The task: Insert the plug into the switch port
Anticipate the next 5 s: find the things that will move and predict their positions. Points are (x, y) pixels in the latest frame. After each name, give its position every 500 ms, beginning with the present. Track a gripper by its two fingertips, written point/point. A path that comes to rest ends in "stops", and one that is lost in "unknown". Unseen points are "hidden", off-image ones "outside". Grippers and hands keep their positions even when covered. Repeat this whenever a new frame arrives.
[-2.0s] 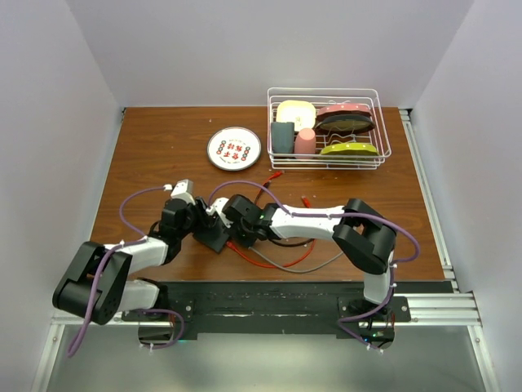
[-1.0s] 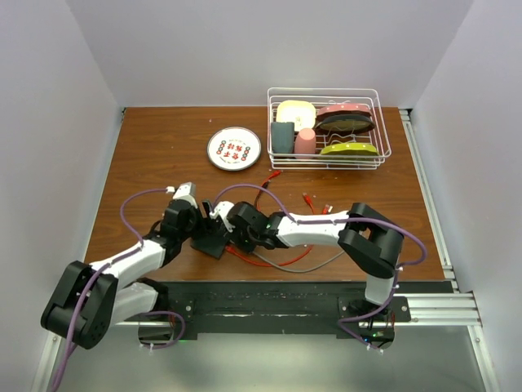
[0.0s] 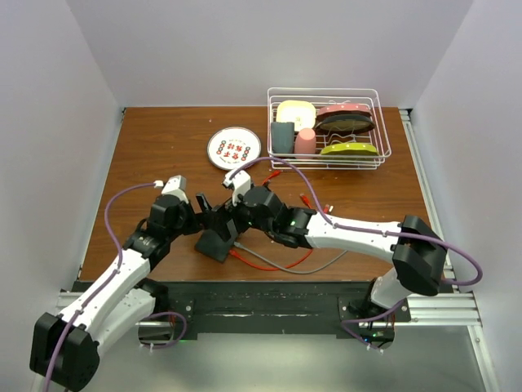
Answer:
black ethernet cable: (273, 225) (273, 225) (273, 225) (274, 225) (280, 220) (285, 215) (292, 212) (301, 223) (300, 235) (291, 240) (284, 242)
red ethernet cable: (281, 212) (281, 212) (281, 212) (281, 212) (286, 207) (290, 203) stops
robot's left gripper: (195, 219)/(218, 215) (183, 222)/(207, 215) (187, 223)/(212, 217) (189, 215)/(213, 207) (190, 211)/(214, 203) (190, 211)/(213, 205) (189, 213)/(212, 207) (203, 218)/(223, 215) (222, 216)/(236, 217) (235, 216)/(244, 219) (243, 218)/(246, 220)
robot's right gripper: (215, 223)/(236, 206) (206, 221)/(225, 209) (211, 225)/(228, 213) (240, 224)/(257, 209) (252, 206)/(269, 199) (257, 194)/(265, 192) (266, 196)/(266, 196) (278, 212)/(278, 212) (266, 230)/(266, 230) (257, 238)/(257, 238) (252, 242)/(252, 242)

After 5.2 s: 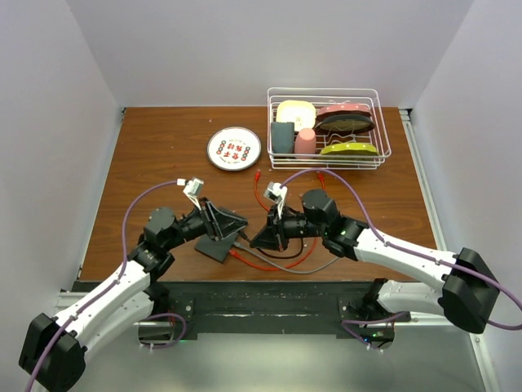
black ethernet cable: (281, 243) (277, 242) (273, 236) (269, 232) (266, 228) (263, 224) (263, 224) (263, 224) (269, 225) (285, 226) (295, 227)
robot's left gripper: (244, 219)/(247, 221) (243, 219)/(247, 222) (244, 221)/(244, 221) (241, 218)/(242, 218) (234, 216)/(234, 216) (233, 216)/(234, 216) (233, 216)/(234, 216) (233, 216)/(233, 216) (223, 218)/(235, 211) (206, 210)/(227, 203) (204, 206)/(228, 204)
robot's right gripper: (250, 245)/(250, 245) (245, 244)/(245, 244) (244, 239)/(244, 239) (239, 236)/(253, 221) (230, 234)/(243, 222) (232, 237)/(243, 226) (231, 232)/(239, 224) (230, 227)/(230, 227) (236, 228)/(236, 227) (261, 234)/(261, 234) (262, 234)/(262, 234)

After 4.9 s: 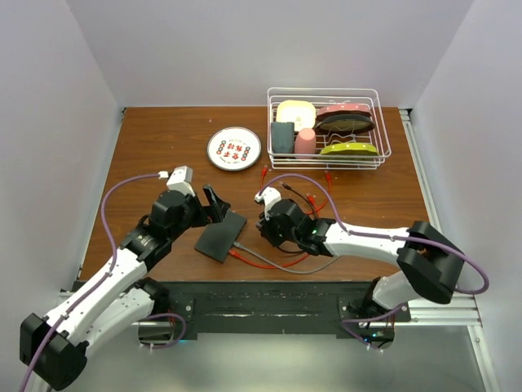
robot's left gripper: (204, 207)/(228, 204) (198, 214)/(220, 209) (207, 219)/(226, 216) (212, 217)/(226, 215) stops
robot's right gripper: (264, 233)/(264, 233) (255, 241)/(255, 241) (251, 243)/(252, 243) (251, 242)/(251, 242) (249, 241)/(249, 241) (246, 243)/(246, 243) (247, 242)/(247, 241) stops

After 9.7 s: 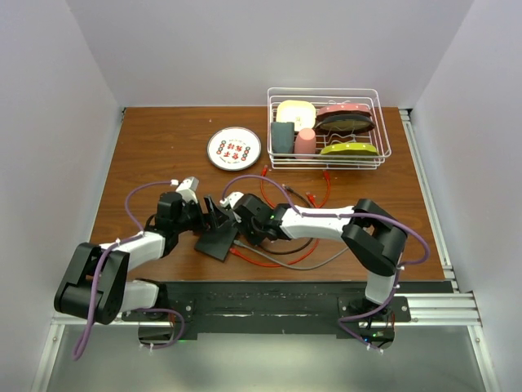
robot's right gripper: (250, 238)/(250, 238) (249, 239)/(249, 239) (246, 244)/(246, 243) stops

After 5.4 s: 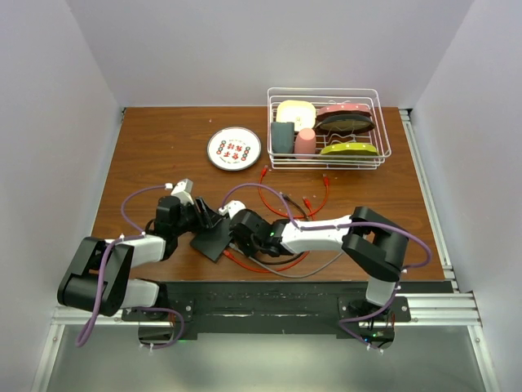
robot's left gripper: (212, 219)/(222, 217) (211, 218)/(222, 216) (211, 217)/(224, 216) (212, 217)/(224, 215) (213, 217)/(222, 216) (213, 217)/(221, 216) (213, 217)/(221, 215) (212, 219)/(224, 217) (202, 219)/(224, 214) (198, 215)/(220, 211) (198, 216)/(220, 213)
robot's right gripper: (242, 245)/(242, 245) (239, 246)/(240, 246) (241, 245)/(241, 244) (241, 241)/(242, 241) (241, 242)/(241, 242) (240, 241)/(240, 241) (240, 240)/(240, 240) (242, 241)/(244, 239) (232, 223)/(255, 207) (242, 183)/(261, 177) (256, 182)/(265, 180)

